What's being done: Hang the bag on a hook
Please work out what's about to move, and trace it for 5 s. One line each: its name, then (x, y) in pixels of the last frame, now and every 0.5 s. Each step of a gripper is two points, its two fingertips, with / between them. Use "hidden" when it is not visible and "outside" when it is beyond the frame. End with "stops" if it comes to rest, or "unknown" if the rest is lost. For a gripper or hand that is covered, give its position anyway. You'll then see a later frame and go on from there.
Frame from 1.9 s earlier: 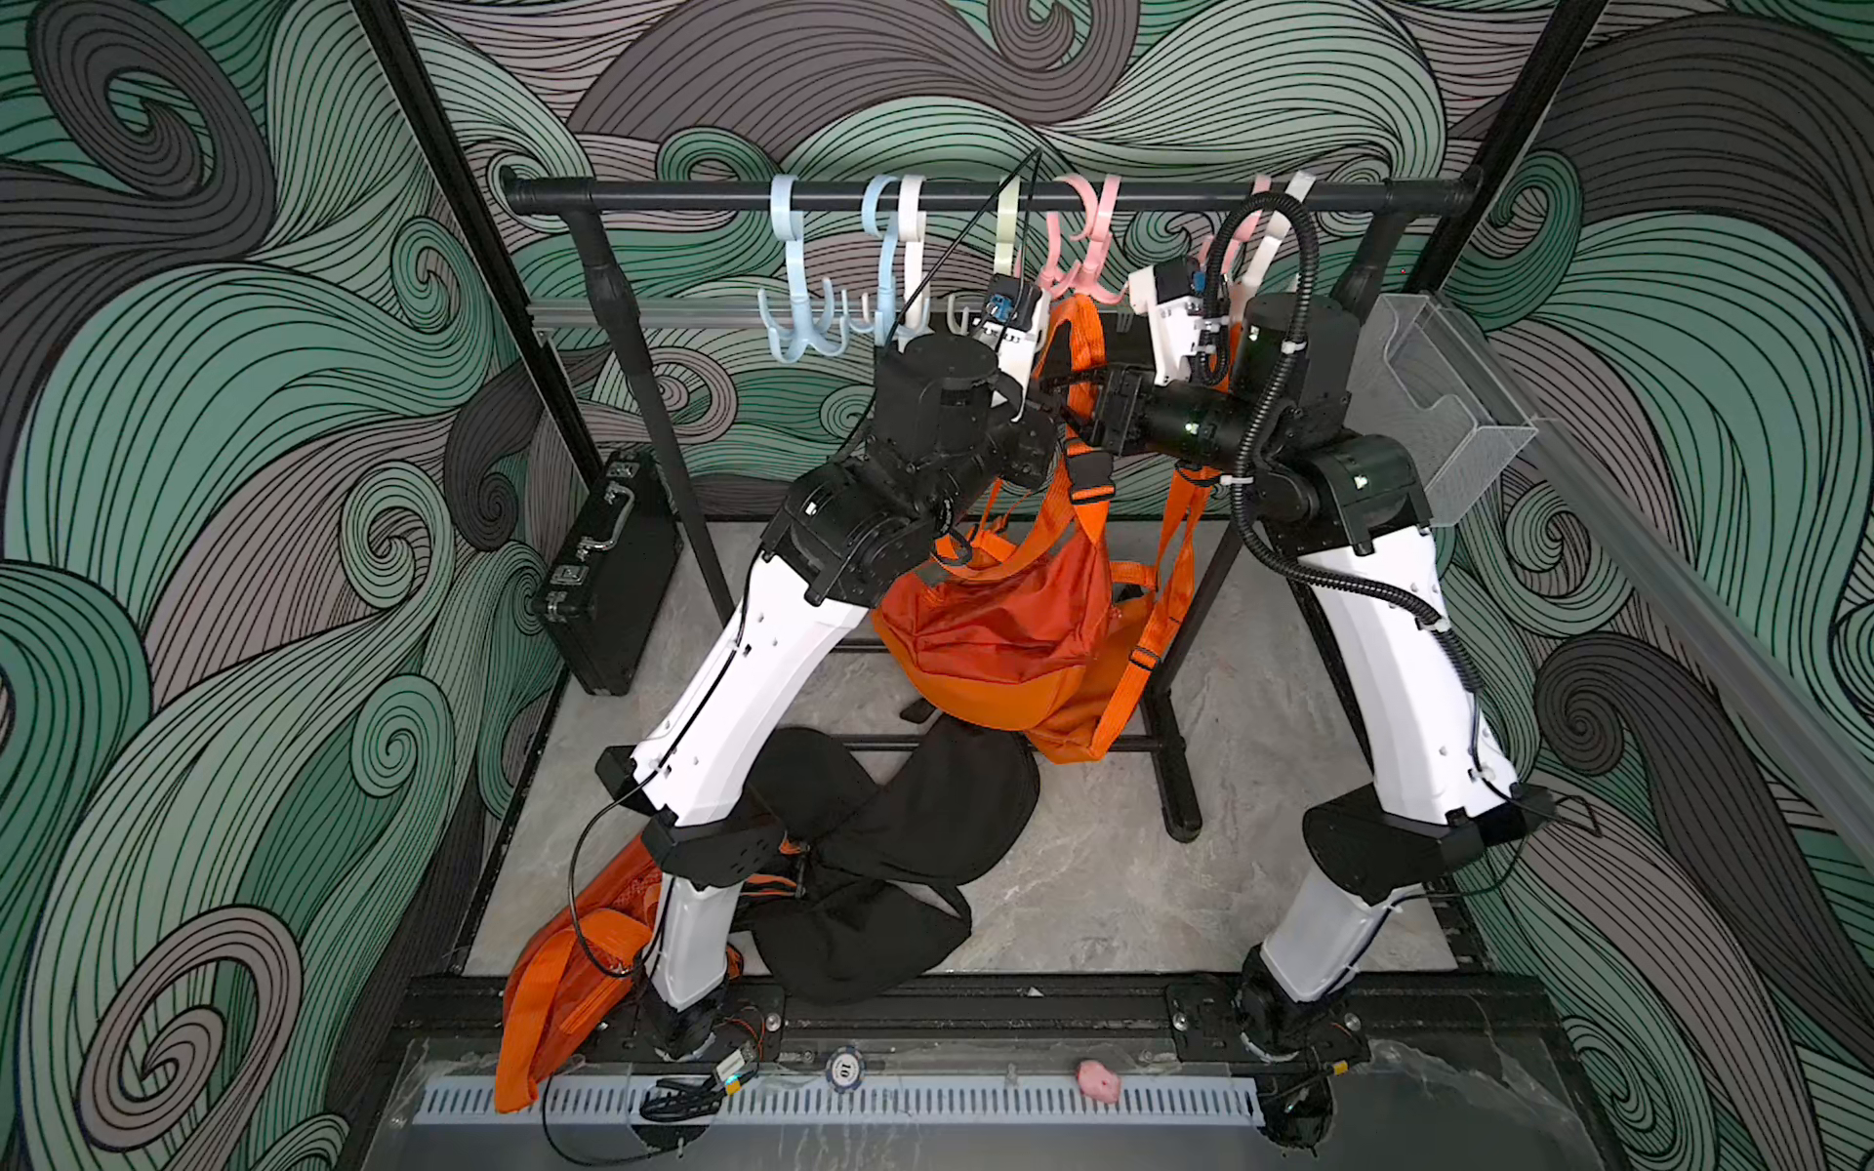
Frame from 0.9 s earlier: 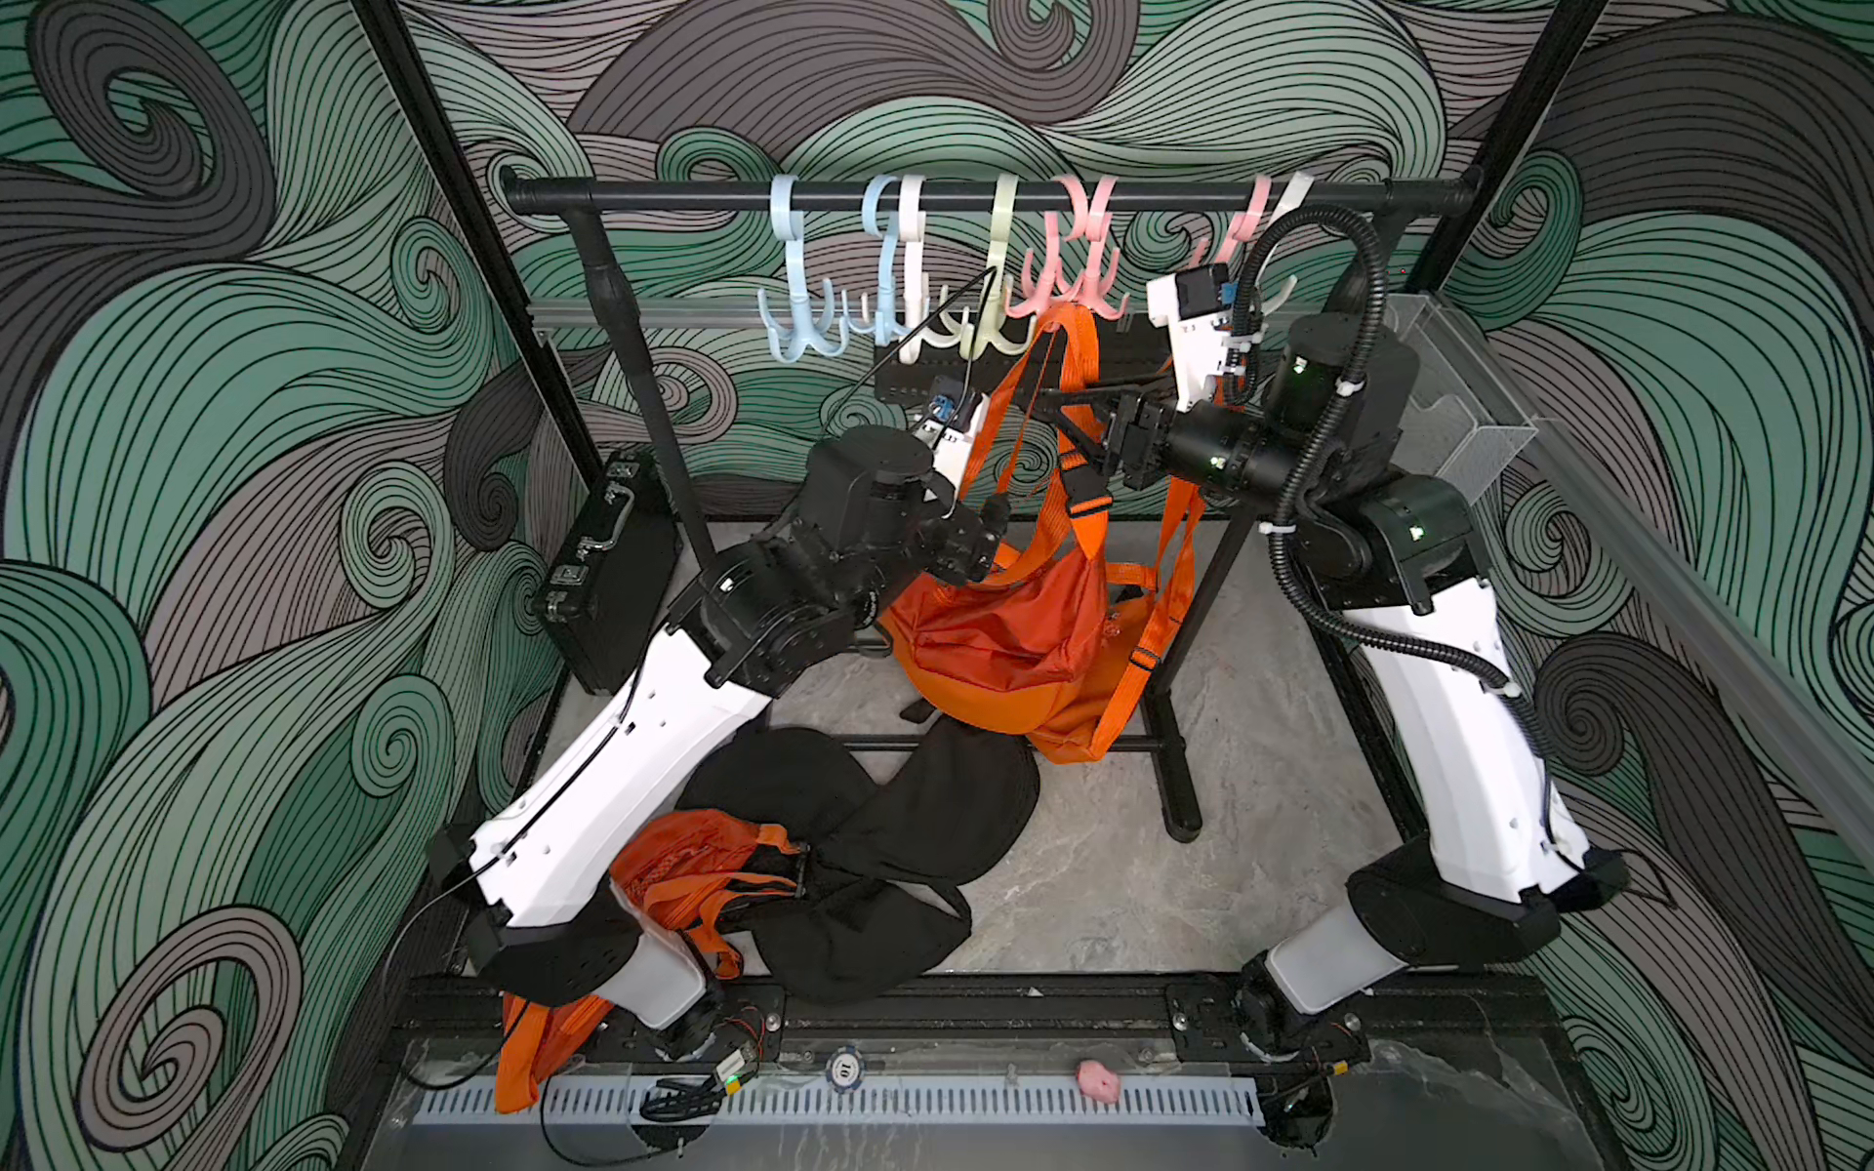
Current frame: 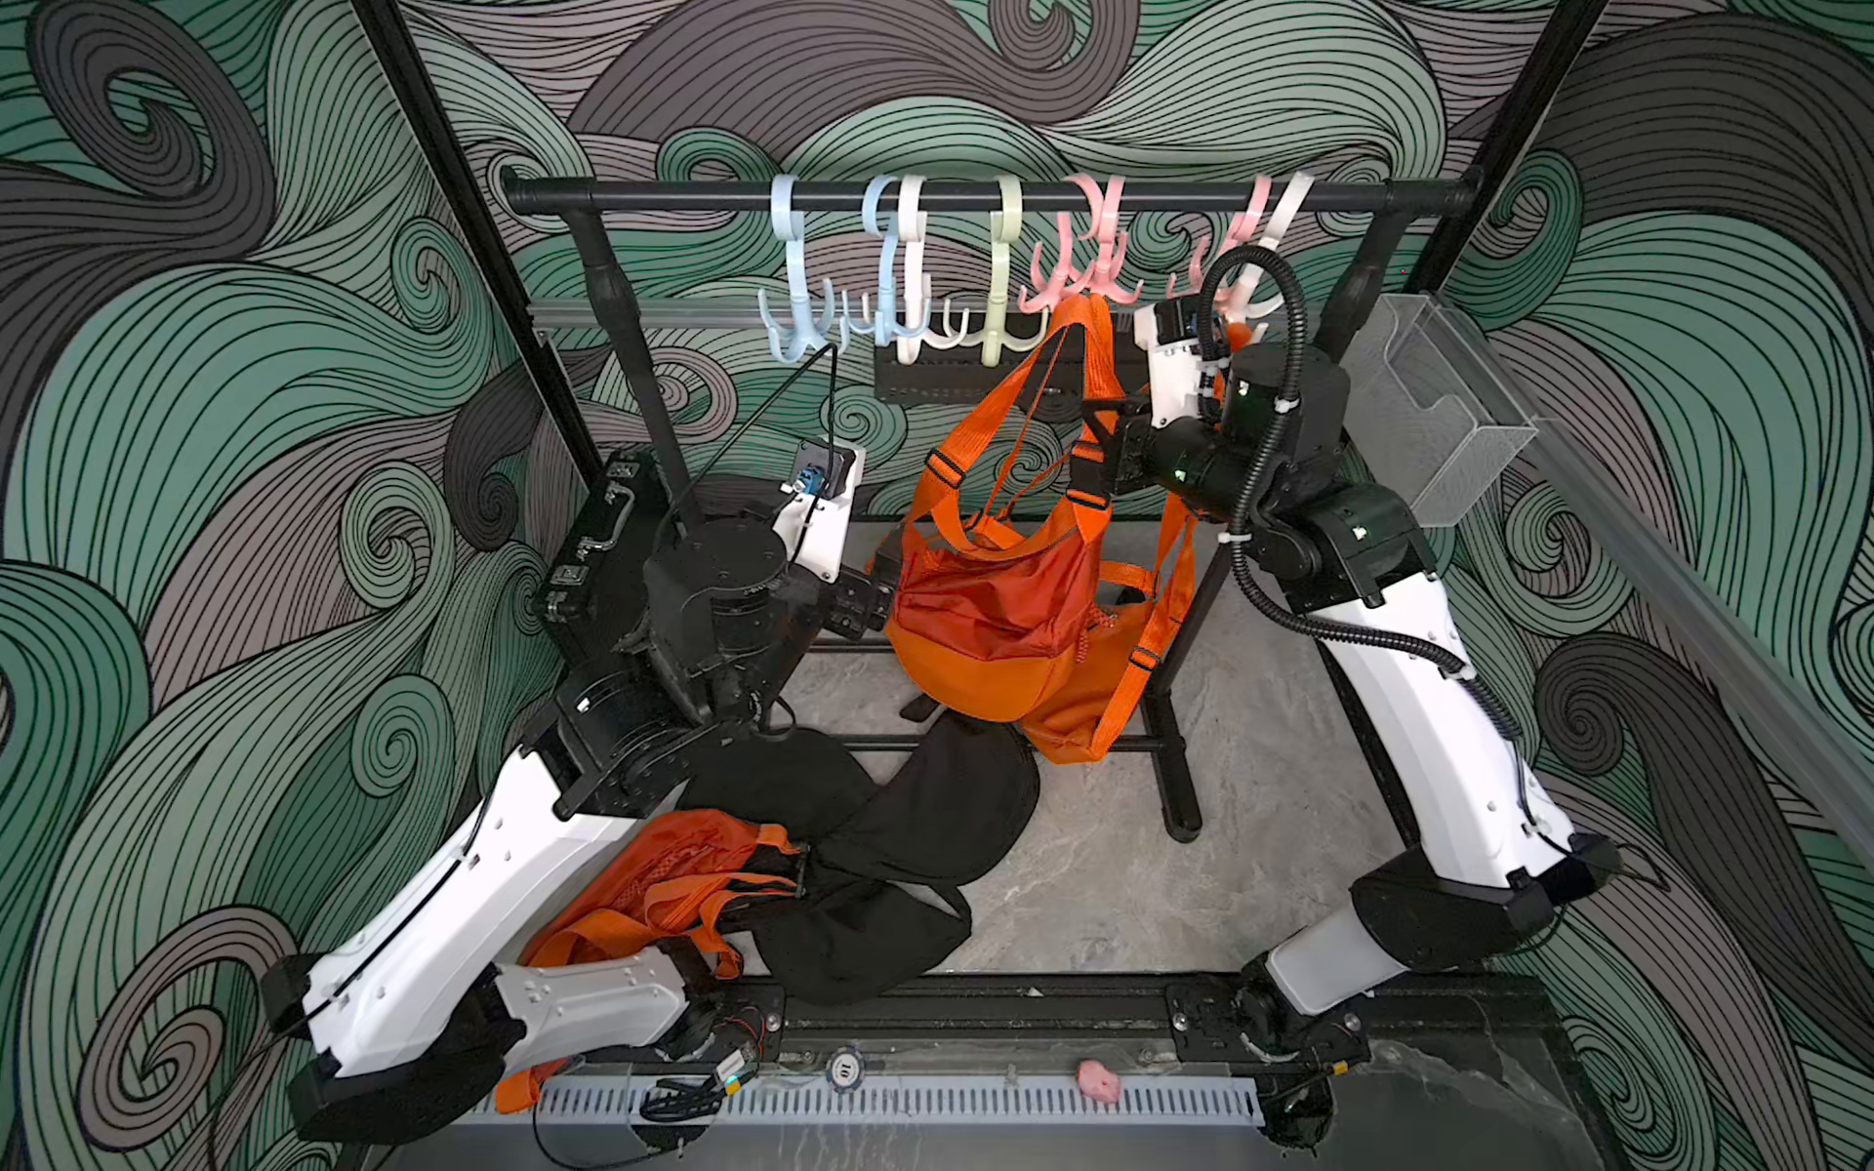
orange sling bag: (1004, 603) (1035, 600) stops
dark orange crescent bag: (609, 937) (609, 937) (609, 937) (609, 937) (617, 932) (644, 913) (675, 893) (754, 845) (834, 796) stops
pink hook: (1095, 258) (1167, 258) (1182, 258) stops
left gripper: (870, 545)/(899, 542) (867, 542)/(896, 536) (869, 549)/(894, 543) (827, 581)/(858, 572) (744, 593)/(784, 587) (728, 612)/(769, 609) (724, 633)/(765, 632) (736, 623)/(774, 618) (750, 609)/(785, 600) (739, 611)/(777, 603) (733, 617)/(771, 608)
right gripper: (1081, 407)/(1078, 436) (1176, 412)/(1173, 447) (1174, 436)/(1171, 496) (1146, 518)/(1092, 559) (883, 801)/(852, 816) (820, 838)/(800, 852) (794, 832)/(781, 849) (858, 822)/(841, 835) (922, 821)/(898, 830) (864, 853)/(835, 865) (845, 847)/(818, 856)

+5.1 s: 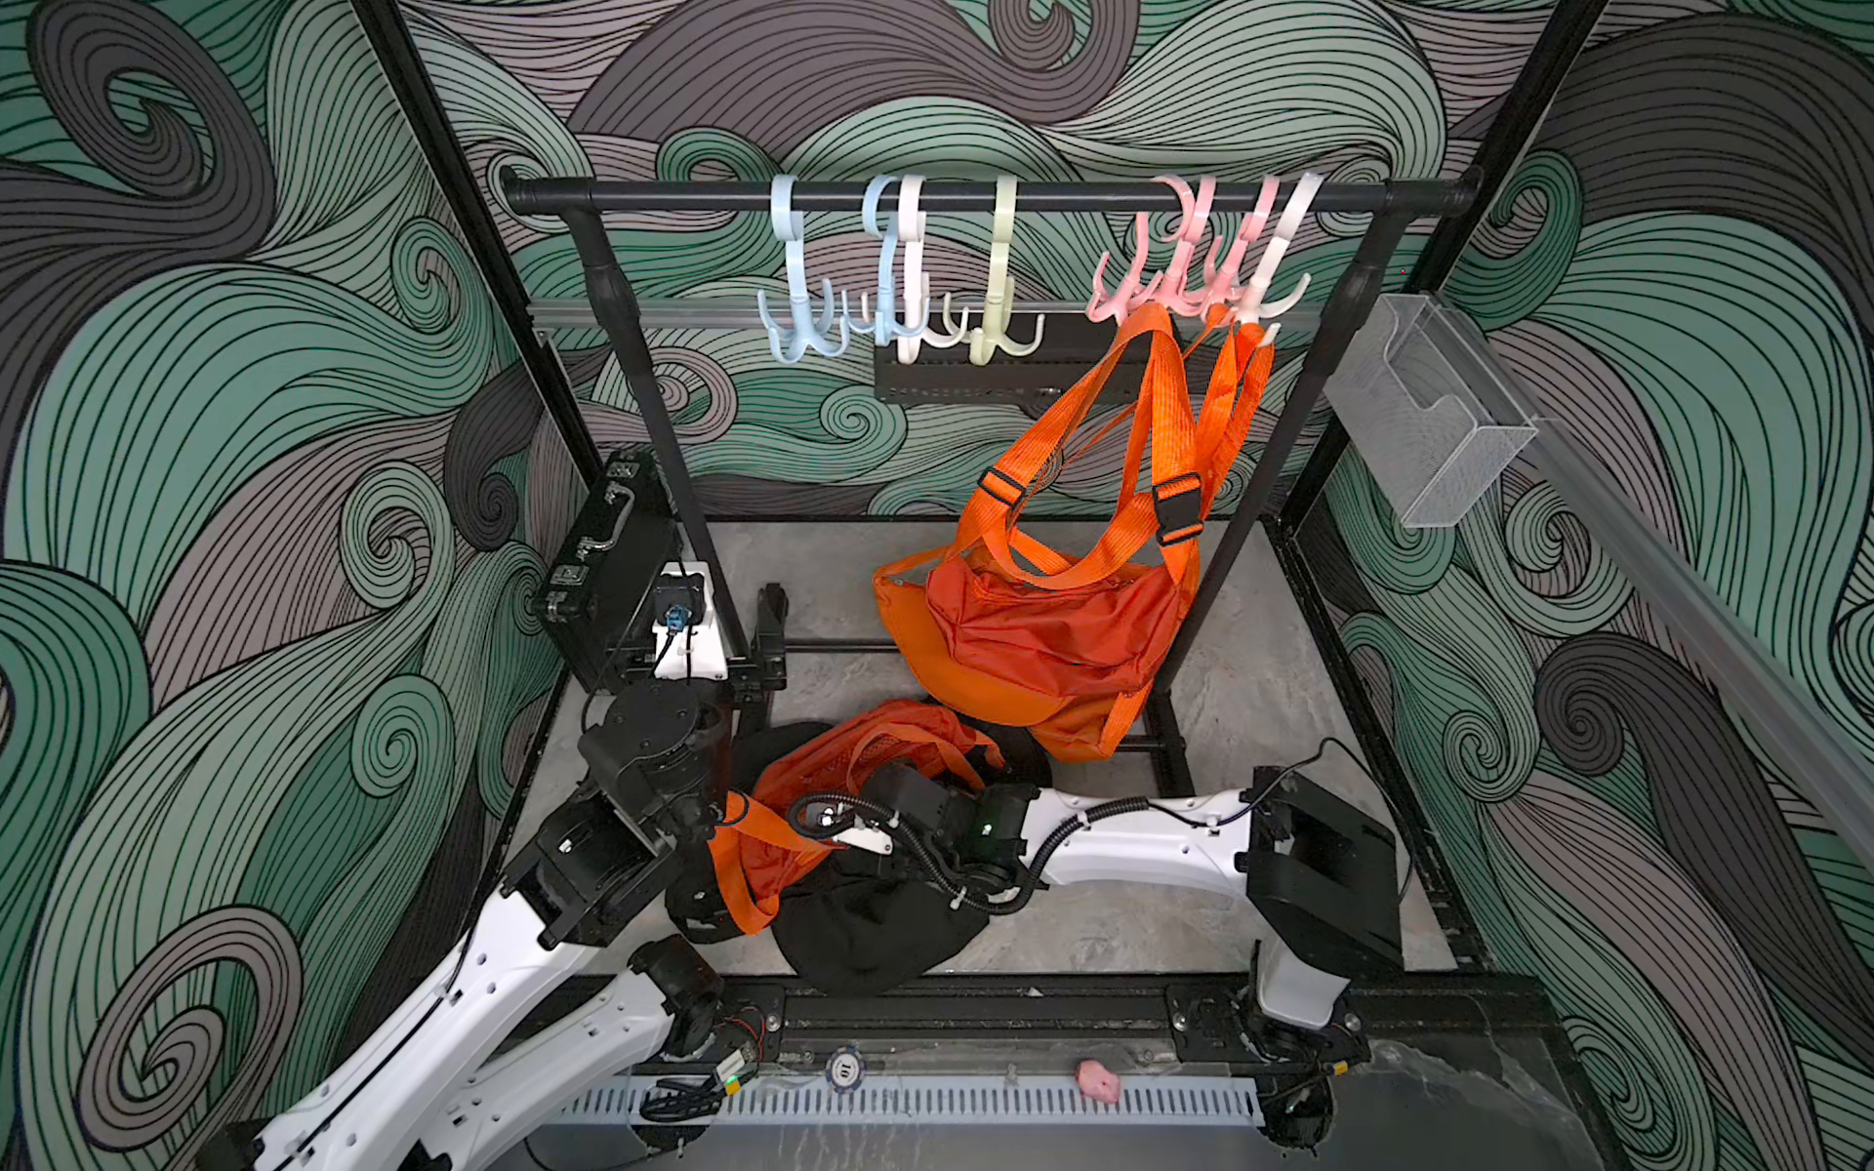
dark orange crescent bag: (840, 793) (840, 792) (835, 789) (825, 797) (821, 804) (827, 803) (840, 800) (853, 797) (860, 792) (879, 784) (957, 694)
left gripper: (732, 618)/(770, 609) (733, 618)/(771, 609) (736, 618)/(774, 609) (737, 622)/(775, 614) (728, 633)/(763, 627) (729, 633)/(764, 625) (749, 630)/(782, 621) (774, 627)/(804, 619) (840, 642)/(873, 659) (840, 645)/(858, 652) (856, 543)/(868, 546)
right gripper: (843, 846)/(817, 855) (839, 824)/(816, 839) (862, 824)/(842, 838) (887, 835)/(870, 847) (863, 795)/(853, 810) (825, 745)/(816, 760) (829, 700)/(820, 712) (844, 656)/(835, 665) (878, 618)/(870, 627) (940, 590)/(932, 601) (1037, 500)/(1029, 512)

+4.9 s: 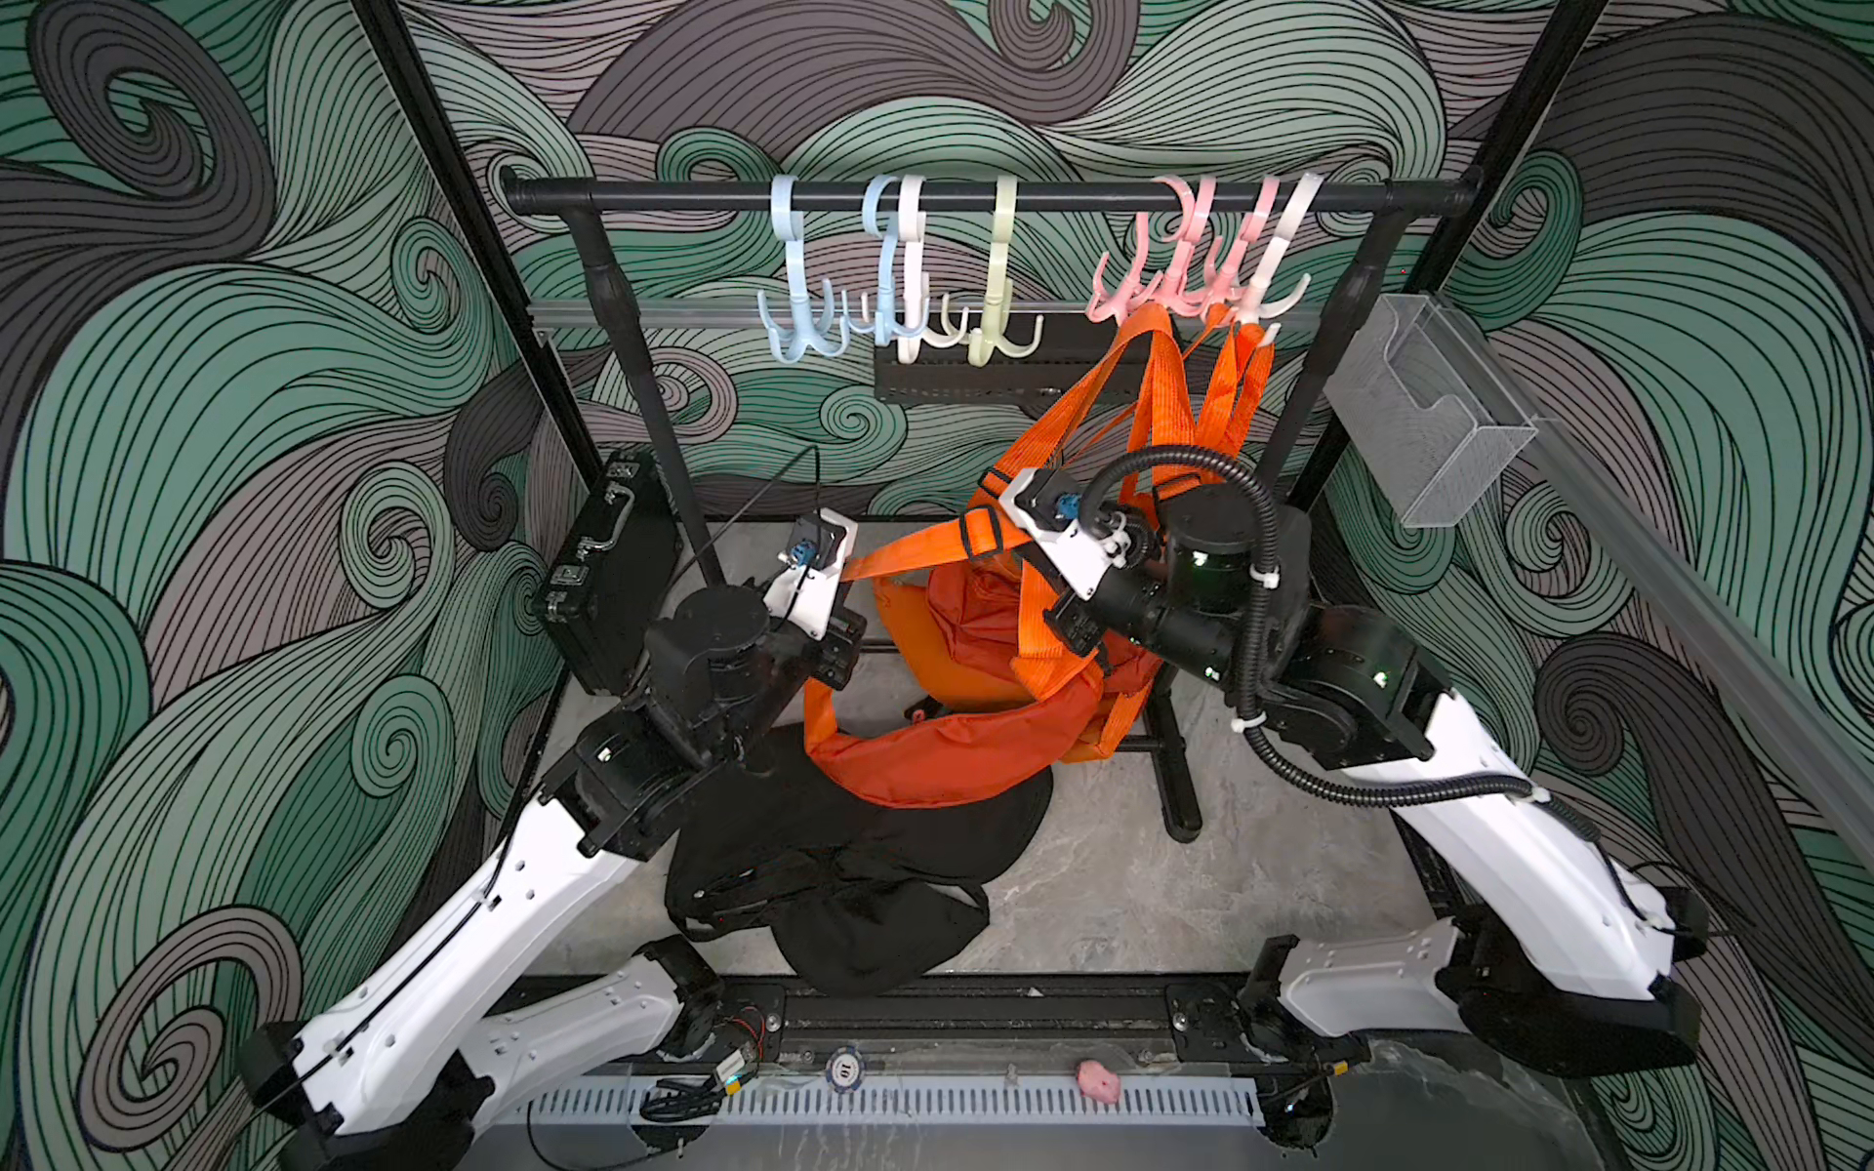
dark orange crescent bag: (955, 711) (966, 624) (995, 600) (1004, 609) (1022, 618) (1036, 618) (1016, 610) (1007, 606) (1020, 594) stops
pale green hook: (998, 284) (998, 284) (998, 284) (990, 275) (1081, 269) (1075, 269) (1050, 269) stops
left gripper: (840, 577)/(852, 580) (917, 407)/(931, 410) (972, 401)/(987, 407) (1001, 427)/(1016, 436) (1031, 445)/(1045, 457) (1006, 522)/(1034, 542) (849, 599)/(880, 603) (757, 624)/(791, 614) stops
right gripper: (1025, 539)/(1016, 550) (1086, 345)/(1081, 360) (1066, 316)/(1063, 334) (1043, 366)/(1040, 381) (1104, 404)/(1104, 422) (1123, 434)/(1134, 471) (1044, 610)/(1027, 626) (940, 724)/(919, 737) (898, 727)/(887, 742) (888, 695)/(880, 708) (864, 667)/(858, 679)

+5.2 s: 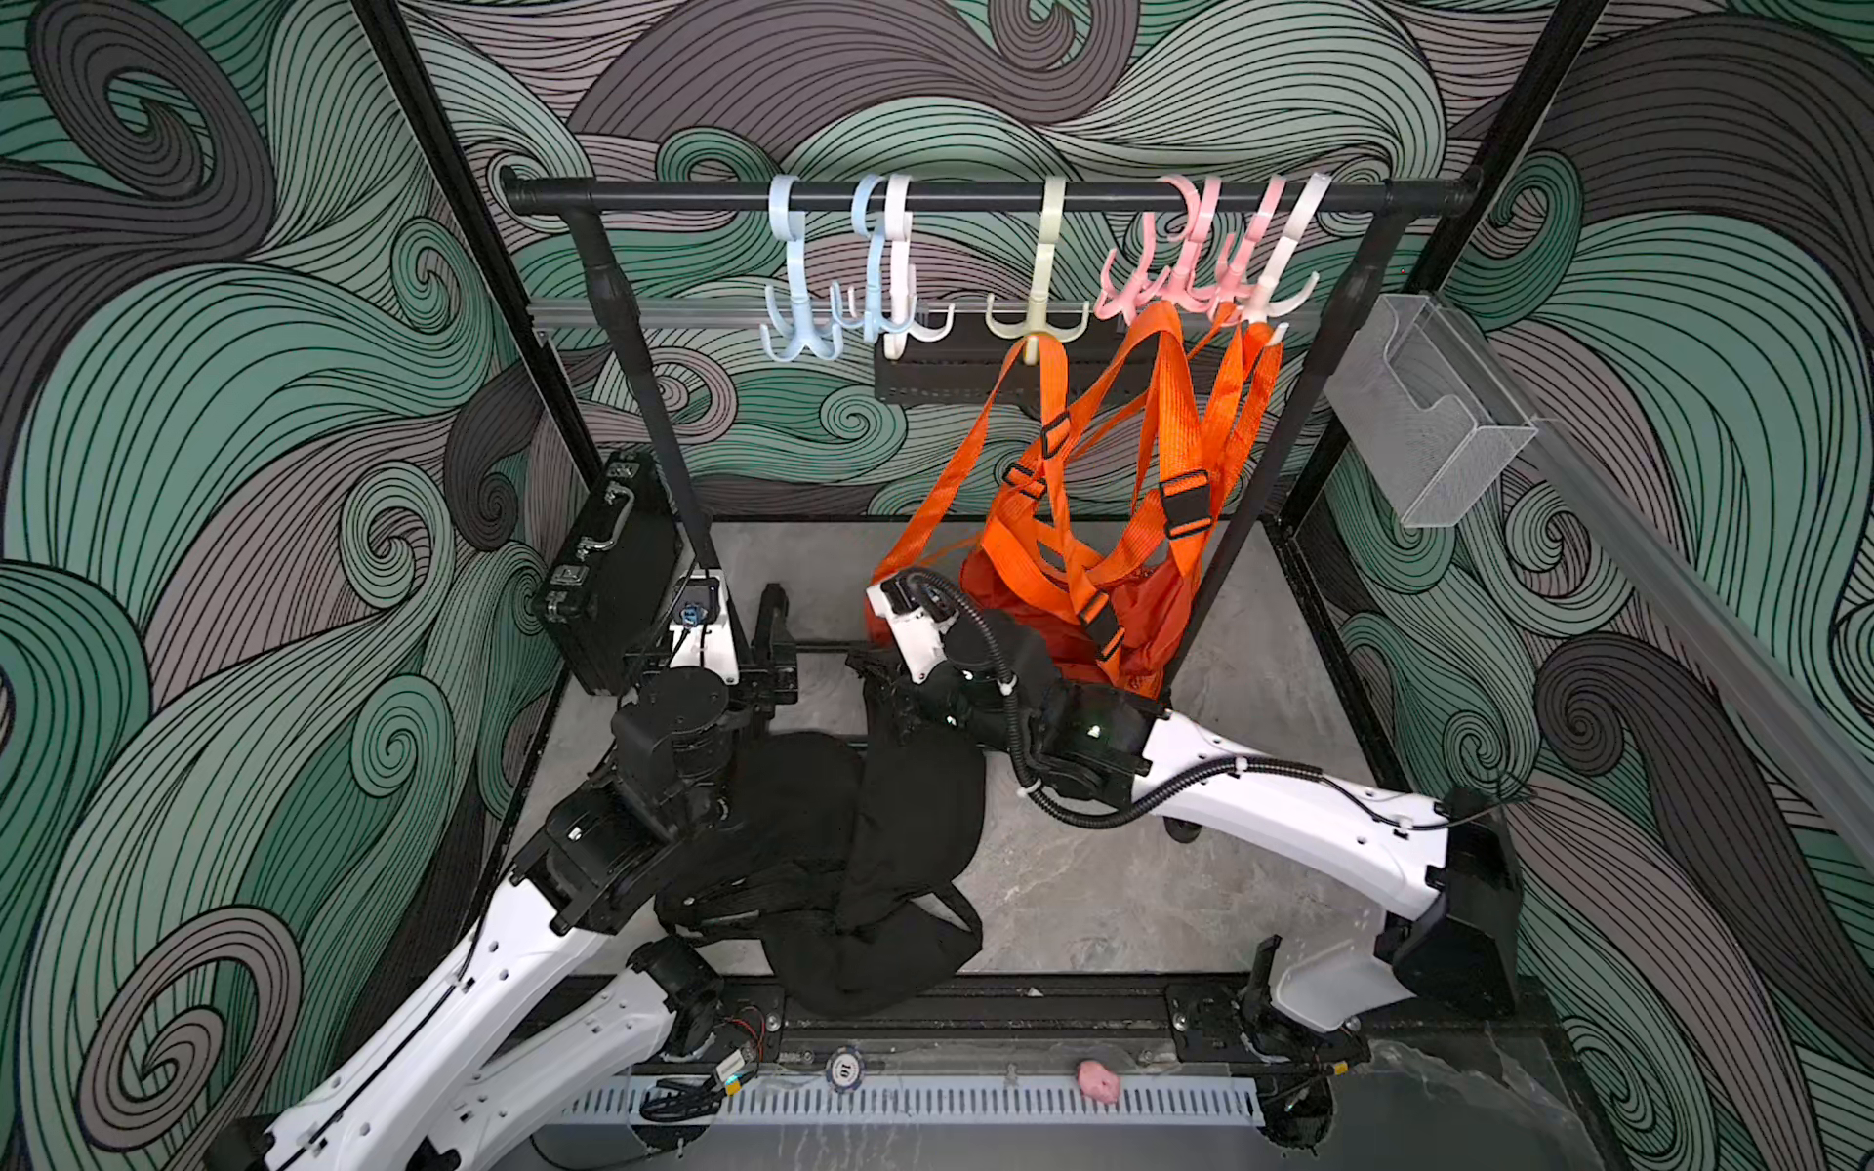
black crescent bag: (917, 802) (913, 802) (905, 817) (904, 806) (880, 793) (845, 779) (836, 772) (829, 761) (833, 758) (826, 748) (830, 723)
left gripper: (750, 624)/(785, 615) (771, 623)/(826, 632) (817, 600)/(899, 673) (846, 605)/(895, 676) (873, 585)/(881, 611) (855, 549)/(864, 561) (855, 549)/(864, 560) (860, 550)/(867, 562) (859, 547)/(867, 559) (850, 545)/(859, 556) (843, 520)/(852, 531)
right gripper: (855, 656)/(849, 667) (864, 622)/(861, 634) (879, 603)/(876, 615) (881, 600)/(881, 616) (909, 608)/(901, 637) (922, 620)/(895, 658) (858, 629)/(838, 649) (857, 598)/(836, 623) (864, 569)/(836, 606) (851, 574)/(836, 596) (877, 539)/(868, 553)

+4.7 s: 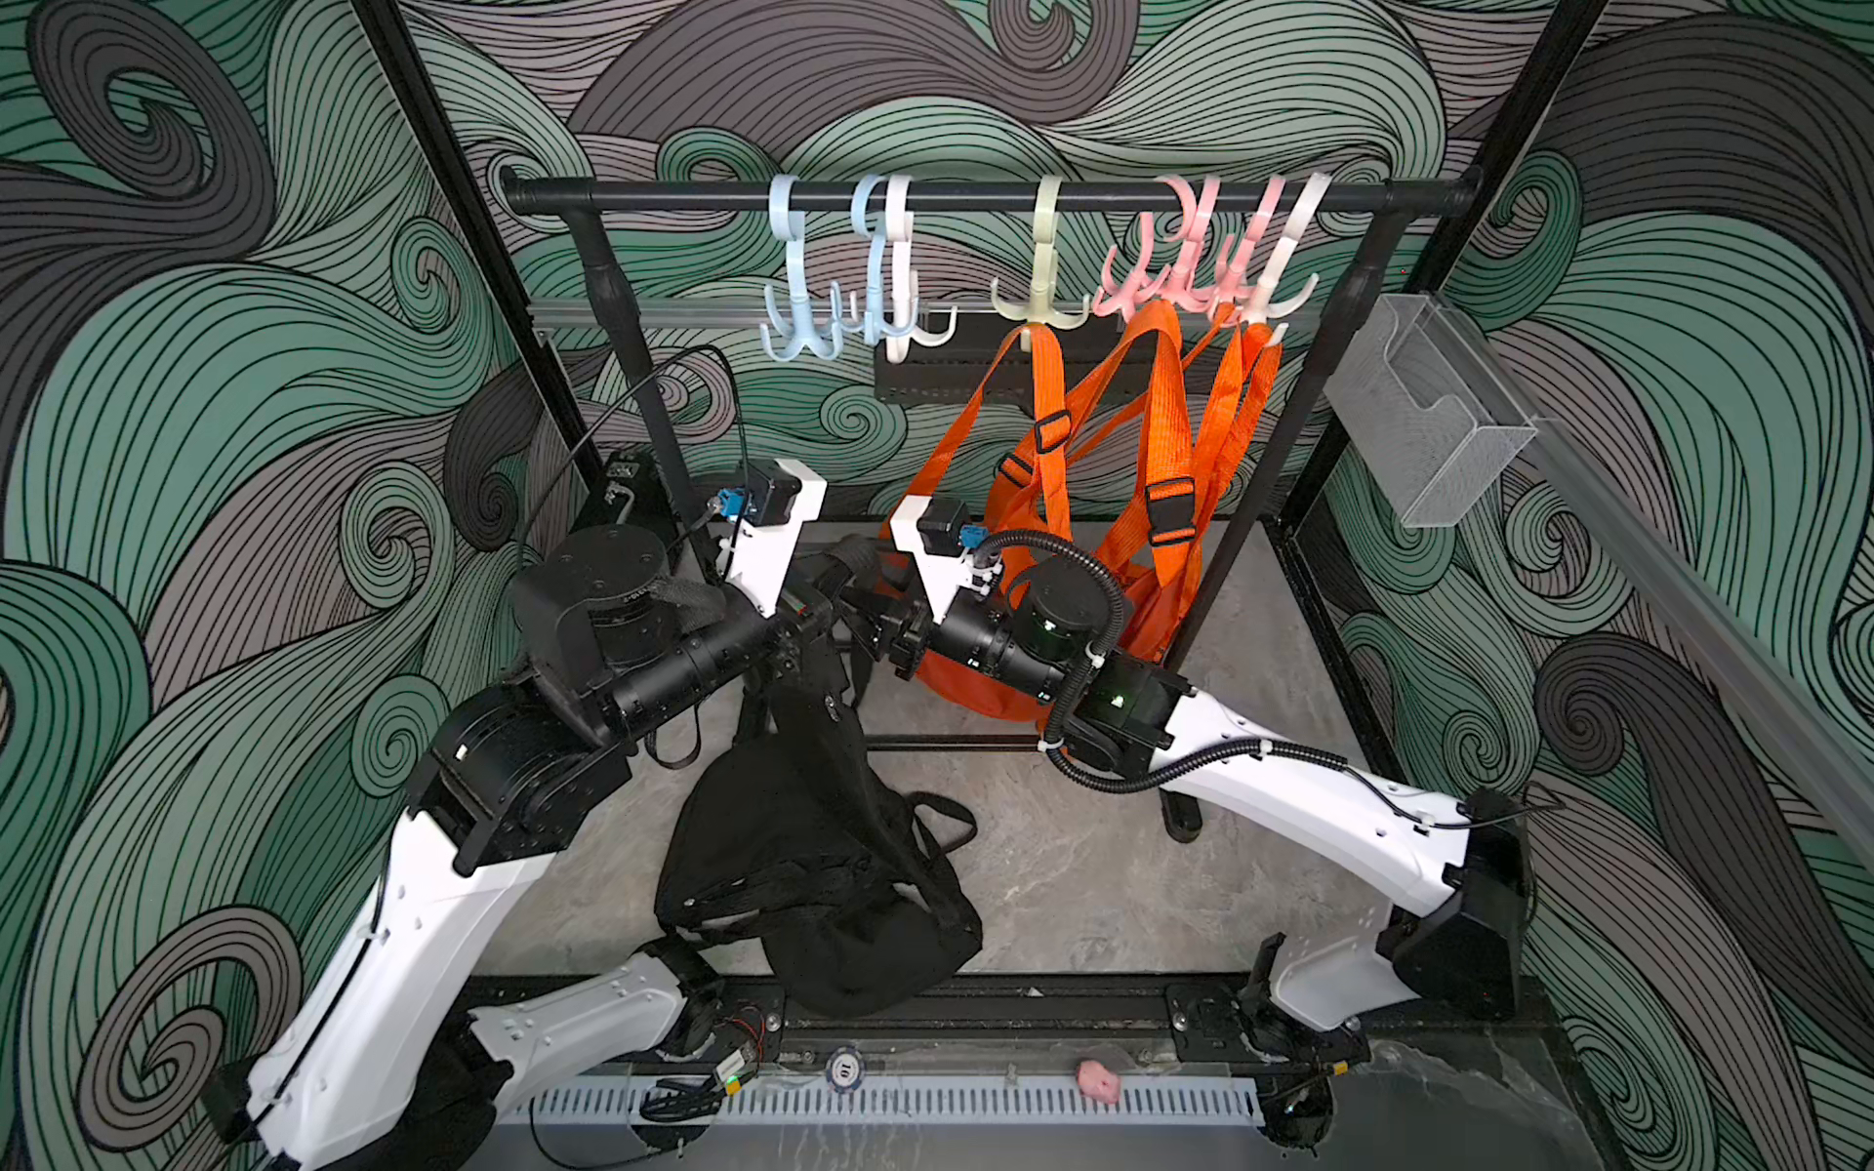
black crescent bag: (823, 744) (835, 709) (847, 675) (858, 647) (872, 621) (883, 606) (877, 611) (876, 614) (881, 609) (911, 609) (943, 619)
pale green hook: (1043, 269) (1043, 269) (1043, 269) (1043, 269) (1042, 268) (1036, 261) (1017, 251) (988, 240) (999, 247) (1039, 260) (1050, 265)
white hook: (902, 281) (902, 281) (902, 281) (902, 281) (900, 280) (896, 278) (895, 275) (893, 268) (915, 269) (973, 273) (1010, 276)
light blue hook: (873, 272) (873, 272) (873, 272) (873, 272) (873, 272) (873, 272) (868, 266) (860, 258) (871, 259) (912, 263) (948, 269)
left gripper: (849, 545)/(858, 556) (838, 503)/(848, 514) (827, 462)/(838, 471) (849, 426)/(862, 434) (884, 400)/(898, 405) (883, 396)/(897, 402) (884, 400)/(899, 406) (883, 404)/(898, 410) (892, 403)/(907, 409) (925, 401)/(940, 407) (953, 428)/(979, 435)
right gripper: (846, 583)/(837, 597) (898, 509)/(889, 523) (949, 436)/(940, 448) (984, 367)/(975, 378) (1001, 306)/(992, 318) (980, 280)/(971, 295) (956, 285)/(947, 299) (935, 316)/(926, 331) (960, 352)/(952, 367) (1042, 379)/(1037, 393) (1096, 400)/(1088, 419)

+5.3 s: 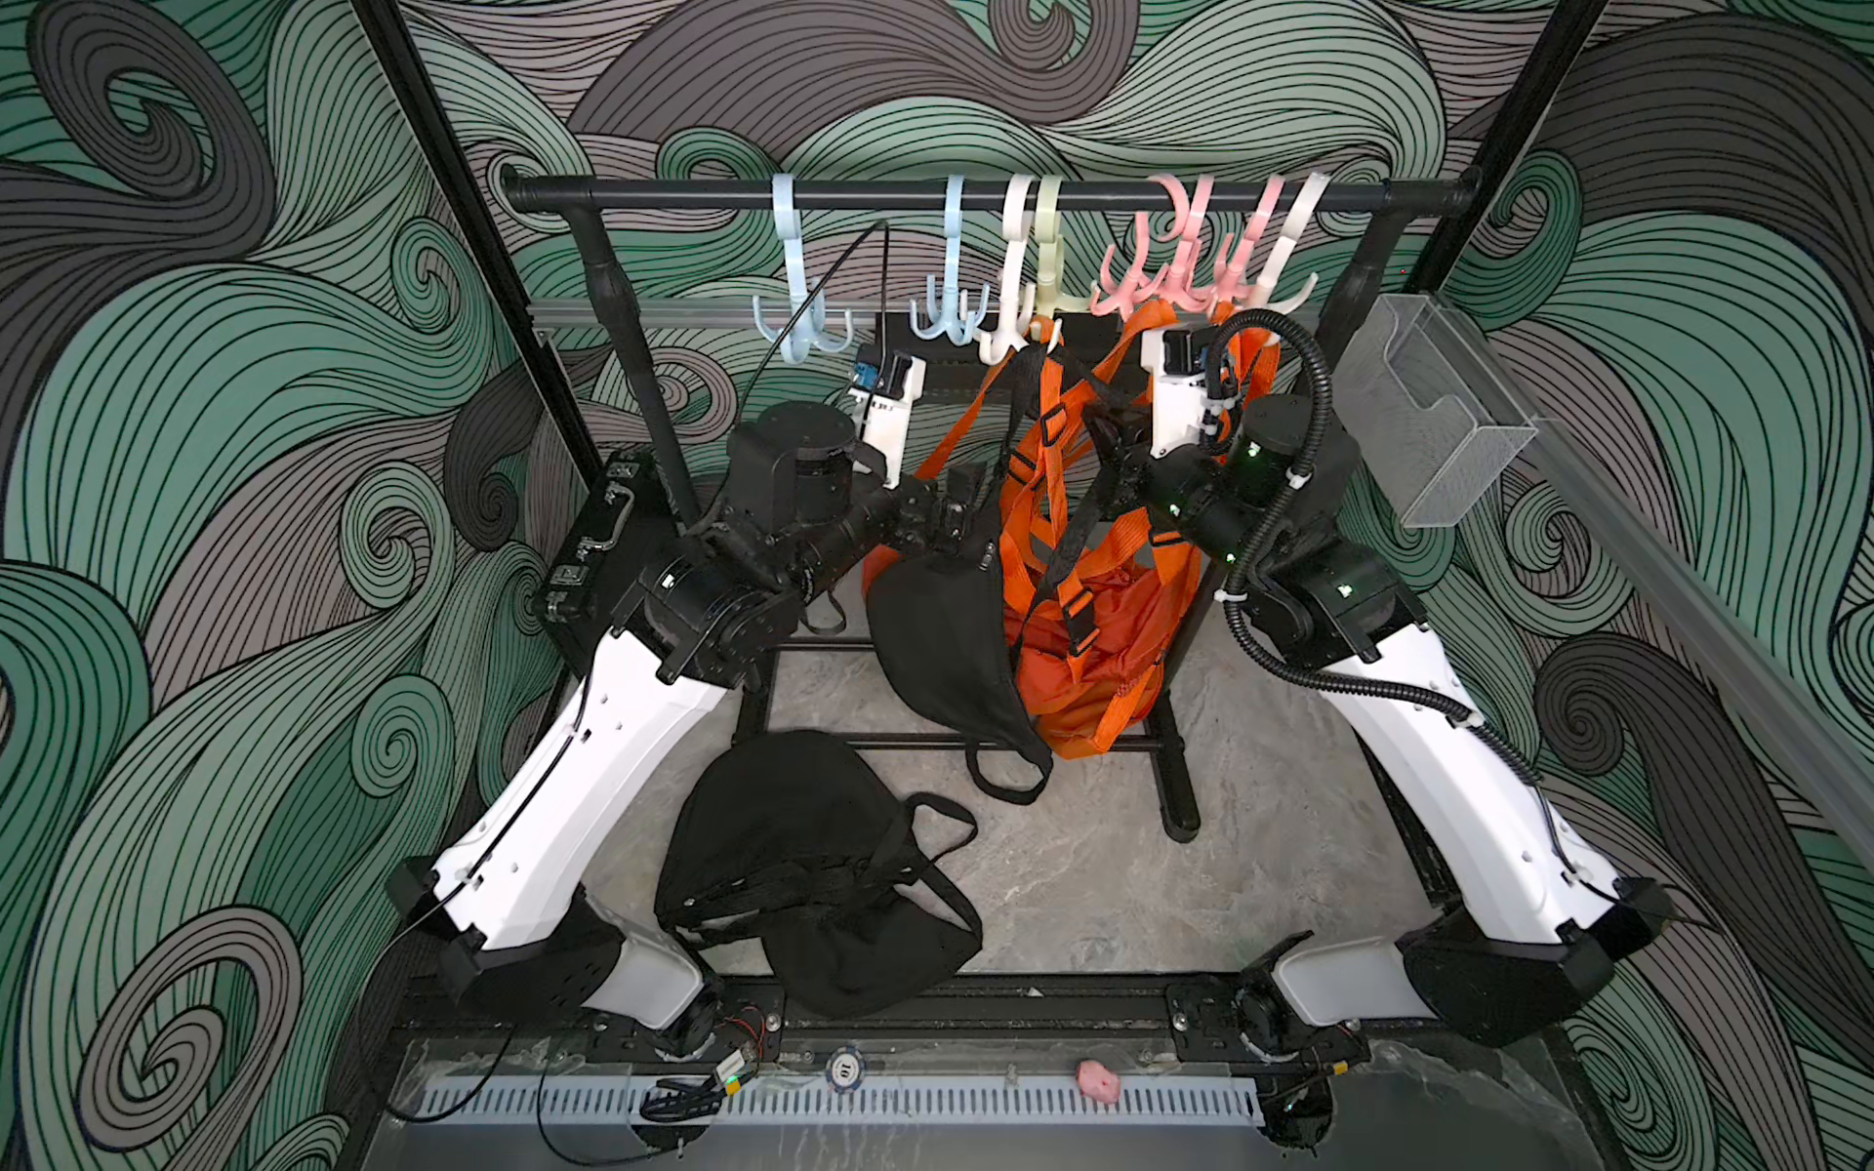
black sling bag: (773, 828) (773, 828) (773, 828) (773, 828) (776, 825) (797, 801) (817, 796) (840, 807) stops
left gripper: (955, 468)/(998, 477) (858, 532)/(901, 532) (762, 595)/(803, 587) (724, 621)/(765, 609) (746, 629)/(788, 618) (871, 673)/(918, 677) (922, 644)/(955, 697) (912, 678)/(962, 717) (932, 656)/(968, 706) (918, 639)/(931, 651) (893, 635)/(905, 644)
right gripper: (1098, 404)/(1086, 427) (1036, 574)/(1022, 591) (974, 743)/(957, 754) (949, 822)/(934, 833) (948, 820)/(937, 834) (945, 705)/(934, 716) (940, 641)/(931, 653) (942, 628)/(934, 640) (950, 622)/(941, 636) (976, 615)/(964, 636) (990, 615)/(975, 638)

